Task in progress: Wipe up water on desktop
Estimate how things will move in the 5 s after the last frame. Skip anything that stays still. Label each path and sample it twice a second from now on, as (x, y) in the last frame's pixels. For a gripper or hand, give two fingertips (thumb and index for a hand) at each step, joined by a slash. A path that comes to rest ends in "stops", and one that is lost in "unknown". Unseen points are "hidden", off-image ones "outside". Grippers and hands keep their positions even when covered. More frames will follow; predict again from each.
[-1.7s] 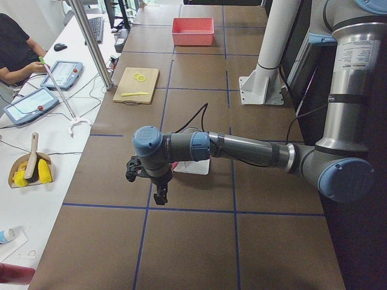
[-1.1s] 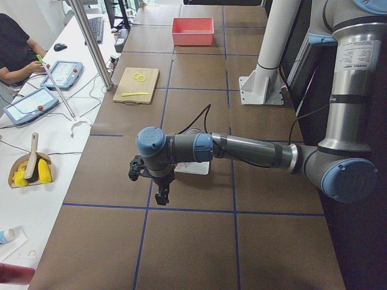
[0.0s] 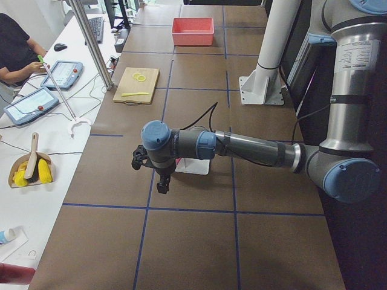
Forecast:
pink cloth: (174, 156) (174, 156) (174, 156) (174, 156) (173, 156) (173, 155) (174, 140) (176, 118) (178, 96) (178, 86) (178, 79)
robot's left gripper: (167, 191)/(173, 170) (173, 167)/(177, 150) (178, 157)/(182, 141) (179, 157)/(182, 143) (180, 156)/(182, 146) (181, 151)/(181, 150) (180, 146)/(180, 145) (177, 126)/(177, 125) (182, 89)/(182, 88) (190, 74)/(190, 74) (184, 68)/(184, 68)
robot's right gripper: (191, 5)/(190, 1) (191, 6)/(190, 1) (192, 6)/(190, 1) (192, 6)/(190, 1) (192, 6)/(190, 1) (192, 6)/(190, 1) (192, 6)/(190, 1) (192, 7)/(190, 4) (190, 11)/(187, 9) (188, 20)/(185, 18) (187, 29)/(183, 27)

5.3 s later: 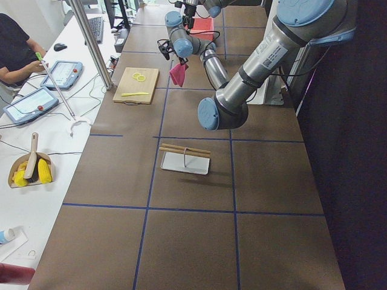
pink cloth: (178, 74) (180, 73) (182, 72) (184, 71) (188, 72) (189, 72) (190, 72) (192, 70) (194, 68) stops
human hand on the left: (41, 62)/(47, 67) (41, 62)/(47, 67) (41, 62)/(47, 67) (41, 62)/(47, 67) (41, 62)/(47, 67) (41, 62)/(47, 67) (41, 62)/(47, 67) (43, 63)/(48, 68) (44, 63)/(49, 69) (38, 69)/(40, 74) (30, 76)/(30, 81)
human hand on the right: (45, 60)/(49, 65) (45, 60)/(49, 65) (45, 60)/(49, 65) (45, 60)/(49, 65) (45, 60)/(49, 65) (45, 60)/(49, 65) (45, 60)/(49, 65) (43, 61)/(47, 66) (42, 62)/(45, 66) (41, 60)/(41, 63) (39, 57)/(36, 59)
robot's left gripper: (183, 64)/(183, 64) (187, 60)/(186, 60) (187, 60)/(186, 60) (188, 61)/(188, 61) (192, 61)/(192, 61) (193, 63)/(193, 63) (194, 62)/(193, 62) (196, 61)/(196, 60) (199, 59)/(199, 58) stops
robot's right gripper: (188, 36)/(183, 34) (191, 45)/(184, 42) (197, 56)/(190, 52) (202, 61)/(194, 56) (202, 62)/(194, 57) (201, 62)/(193, 56) (202, 63)/(195, 57) (203, 64)/(195, 58) (202, 64)/(196, 60) (200, 64)/(197, 62) (199, 63)/(198, 62)

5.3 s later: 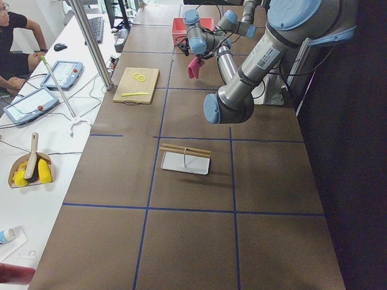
pink cloth: (194, 68) (195, 66) (195, 64) (195, 62) (198, 59) (200, 56) (201, 57) (201, 58) (202, 63) (202, 70) (201, 74)
human hand on the left: (25, 80)/(24, 85) (31, 61)/(31, 66) (37, 42)/(38, 47) (44, 23)/(45, 28) outside outside outside outside outside outside outside
robot's left gripper: (200, 59)/(198, 57) (200, 58)/(194, 51) (187, 60)/(180, 51) (174, 75)/(169, 64) (165, 87)/(161, 76) (162, 98)/(160, 86) (162, 114)/(162, 100) (160, 128)/(162, 113) (159, 132)/(162, 117) (157, 140)/(162, 124) (159, 146)/(164, 130)
robot's right gripper: (198, 63)/(198, 62) (198, 63)/(198, 62) (198, 61)/(198, 61) (198, 57)/(198, 56) (199, 47)/(199, 47) (203, 58)/(203, 58) (202, 75)/(202, 74) (202, 62)/(202, 61) (203, 53)/(203, 53) (202, 69)/(202, 68) (201, 73)/(202, 73)

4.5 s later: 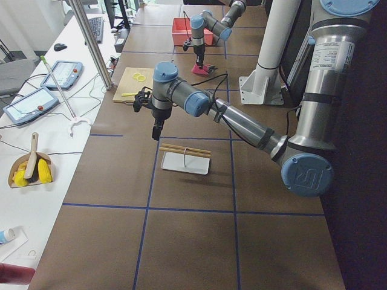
pink cloth: (202, 69) (201, 74) (199, 58) (197, 38) (196, 23) (196, 18) (196, 23) (196, 28) stops
robot's left gripper: (157, 139)/(162, 124) (159, 146)/(164, 130) (159, 148)/(165, 132) (160, 157)/(167, 141) (165, 162)/(172, 145) (166, 162)/(173, 146) (166, 163)/(173, 146) (166, 163)/(173, 146) (167, 167)/(174, 150) (165, 192)/(172, 173) (166, 196)/(172, 176)
robot's right gripper: (202, 69)/(202, 68) (202, 74)/(202, 73) (203, 57)/(203, 57) (199, 35)/(199, 34) (197, 18)/(197, 17) (197, 14)/(197, 14) (195, 21)/(195, 21) (196, 25)/(196, 22) (193, 16)/(194, 11) (195, 3)/outside (196, 3)/outside

